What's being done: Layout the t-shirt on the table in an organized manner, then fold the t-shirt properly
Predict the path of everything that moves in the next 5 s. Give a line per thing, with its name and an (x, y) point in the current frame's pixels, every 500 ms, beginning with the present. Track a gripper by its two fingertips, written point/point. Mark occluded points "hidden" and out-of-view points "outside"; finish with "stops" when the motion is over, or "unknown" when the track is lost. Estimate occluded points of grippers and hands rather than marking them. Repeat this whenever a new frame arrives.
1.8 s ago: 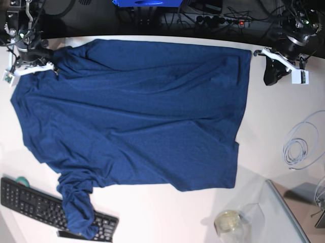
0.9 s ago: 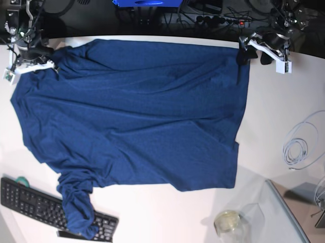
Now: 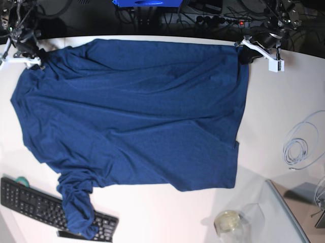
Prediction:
blue t-shirt: (132, 116) (132, 116) (133, 115) (133, 115) (133, 115) (136, 115) (139, 114) (141, 114) (142, 115) (140, 123) (139, 125)
robot's left gripper: (243, 61)/(242, 61) (244, 60)/(243, 60) (246, 61)/(246, 61) (246, 61)/(245, 61) (246, 61)/(246, 61) (247, 61)/(246, 61) (251, 58)/(251, 58) (266, 60)/(266, 60) (267, 61)/(266, 61) (264, 87)/(264, 87) (248, 92)/(248, 92)
robot's right gripper: (33, 70)/(27, 59) (38, 71)/(33, 63) (36, 72)/(29, 62) (36, 70)/(29, 61) (44, 69)/(38, 60) (46, 65)/(45, 63) (41, 67)/(40, 66) (48, 61)/(48, 61) (45, 61)/(45, 60) (55, 89)/(55, 88) (48, 97)/(43, 86)

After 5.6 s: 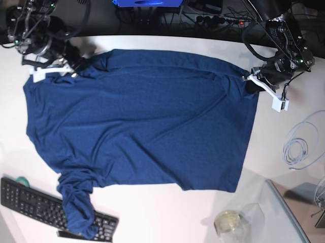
robot's left gripper: (248, 90)/(248, 91) (252, 91)/(252, 91) (251, 91)/(251, 91) (251, 97)/(250, 97) (249, 99)/(248, 100) (258, 92)/(258, 93) (246, 105)/(245, 105) (247, 107)/(247, 108) (251, 109)/(235, 119) (230, 135)/(214, 144) (288, 90)/(273, 98)
robot's right gripper: (80, 71)/(74, 61) (98, 69)/(91, 60) (92, 79)/(92, 79) (91, 95)/(90, 94) (77, 91)/(76, 91) (82, 88)/(82, 87) (85, 104)/(80, 94) (82, 104)/(77, 94) (84, 98)/(79, 89) (84, 94)/(79, 85) (71, 96)/(62, 91)

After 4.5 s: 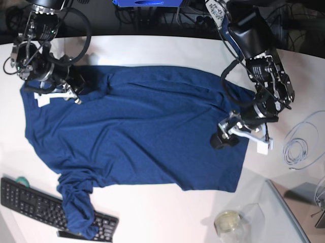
blue t-shirt: (138, 129) (138, 129) (138, 129) (138, 129) (138, 129) (138, 129) (139, 128) (141, 125) (142, 121) stops
robot's left gripper: (230, 135)/(214, 144) (288, 90)/(273, 98) (272, 56)/(272, 56) (268, 87)/(251, 90) (263, 100)/(245, 104) (253, 101)/(250, 102) (259, 90)/(258, 90) (257, 55)/(256, 55) (266, 52)/(265, 52) (256, 82)/(255, 82) (250, 95)/(249, 96)
robot's right gripper: (84, 94)/(79, 85) (71, 96)/(62, 91) (145, 77)/(140, 80) (134, 70)/(133, 70) (123, 70)/(123, 71) (123, 71)/(123, 71) (122, 71)/(122, 71) (122, 71)/(122, 71) (123, 71)/(122, 71) (123, 73)/(123, 73) (115, 80)/(114, 80)

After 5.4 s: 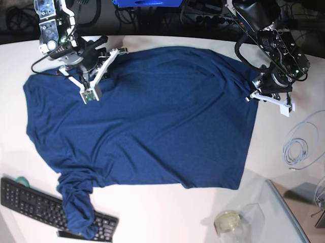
robot's left gripper: (254, 97)/(254, 97) (260, 96)/(260, 96) (258, 101)/(257, 101) (268, 98)/(252, 112) (283, 60)/(264, 69) (262, 78)/(248, 83) (256, 82)/(249, 85) (253, 81)/(253, 81) stops
robot's right gripper: (108, 80)/(107, 80) (108, 80)/(108, 80) (108, 80)/(108, 80) (109, 76)/(109, 76) (109, 73)/(108, 73) (109, 74)/(108, 74) (92, 78)/(92, 78) (28, 81)/(22, 70) (42, 79)/(36, 69) (48, 83)/(41, 69) (43, 88)/(38, 71)

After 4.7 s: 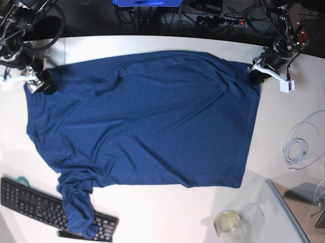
blue t-shirt: (141, 123) (141, 123) (141, 123) (142, 122) (149, 125) (150, 112) (150, 109) stops
robot's left gripper: (254, 80)/(253, 80) (254, 80)/(253, 81) (254, 80)/(253, 81) (255, 79)/(254, 79) (275, 84)/(274, 84) (272, 67)/(271, 68) (269, 62)/(269, 63) (270, 63)/(269, 64) (289, 57)/(273, 66) outside/(312, 73) outside/(315, 69)
robot's right gripper: (49, 90)/(39, 69) (42, 88)/(38, 72) (42, 87)/(38, 71) (44, 72)/(43, 72) (39, 78)/(39, 78) (42, 62)/(42, 61) (42, 55)/(42, 54) (44, 61)/(41, 49) (24, 71)/(19, 58) (36, 141)/(25, 132) (50, 146)/(37, 139)

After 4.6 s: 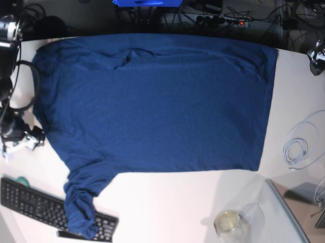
robot's left gripper: outside/(314, 72) outside/(315, 69) outside/(314, 69) outside/(314, 69) outside/(314, 70) outside/(313, 70) outside/(313, 70) outside/(313, 70) outside/(314, 71) (312, 93)/(292, 95) (283, 133)/(263, 134)
robot's right gripper: (40, 144)/(29, 136) (50, 145)/(37, 139) (44, 141)/(44, 141) (45, 148)/(45, 148) (49, 132)/(49, 132) (66, 117)/(56, 109) (63, 149)/(50, 140) (68, 145)/(60, 139) (72, 142)/(70, 141) (62, 161)/(61, 161) (60, 160)/(60, 160)

